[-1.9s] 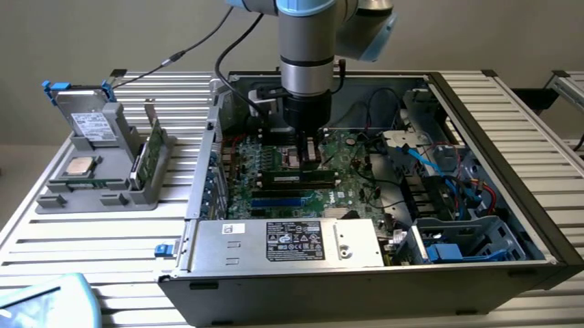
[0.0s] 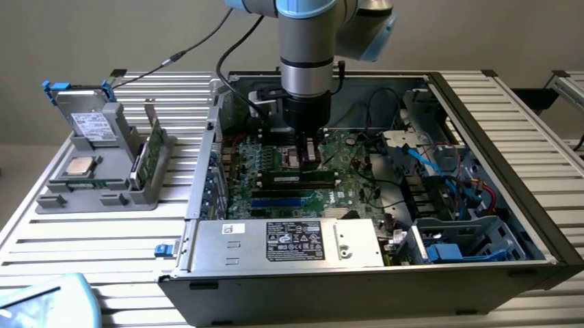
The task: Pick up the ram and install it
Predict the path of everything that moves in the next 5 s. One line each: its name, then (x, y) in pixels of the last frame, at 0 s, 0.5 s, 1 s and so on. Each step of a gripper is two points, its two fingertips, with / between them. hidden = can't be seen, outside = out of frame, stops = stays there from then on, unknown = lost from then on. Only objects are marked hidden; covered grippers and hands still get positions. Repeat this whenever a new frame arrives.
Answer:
gripper: (305, 177)/(305, 178) (305, 177)/(305, 179) (305, 177)/(305, 179) (304, 175)/(306, 181) (304, 170)/(307, 183) (302, 163)/(306, 179) (301, 162)/(304, 178) (301, 167)/(303, 175) stops

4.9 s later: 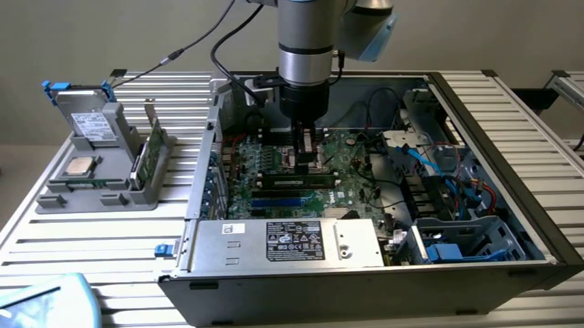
gripper: (301, 171)/(301, 171) (301, 171)/(301, 171) (301, 171)/(301, 171) (304, 171)/(304, 171) (311, 171)/(311, 171) (317, 171)/(317, 171) stops

